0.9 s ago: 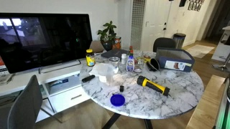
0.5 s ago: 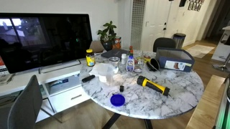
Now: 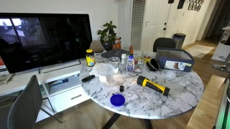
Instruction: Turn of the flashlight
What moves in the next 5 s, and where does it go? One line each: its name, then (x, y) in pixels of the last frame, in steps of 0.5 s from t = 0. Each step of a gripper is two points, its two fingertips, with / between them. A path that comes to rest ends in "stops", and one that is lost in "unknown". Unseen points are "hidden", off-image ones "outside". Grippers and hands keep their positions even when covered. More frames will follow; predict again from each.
gripper: (179, 9)/(171, 4) (163, 33)/(160, 31) (161, 53)/(160, 53) (160, 59)/(159, 59) (159, 62)/(159, 62) (157, 74)/(157, 74) (154, 77)/(154, 77) (152, 79)/(152, 79) (151, 80)/(151, 80) stops

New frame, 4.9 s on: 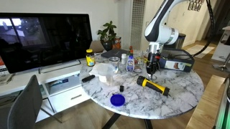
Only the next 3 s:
gripper: (150, 80)/(150, 80) (150, 80)/(150, 80) (149, 80)/(149, 80) (150, 80)/(150, 80) (151, 79)/(150, 79) (156, 72)/(156, 72) (154, 59)/(152, 59)

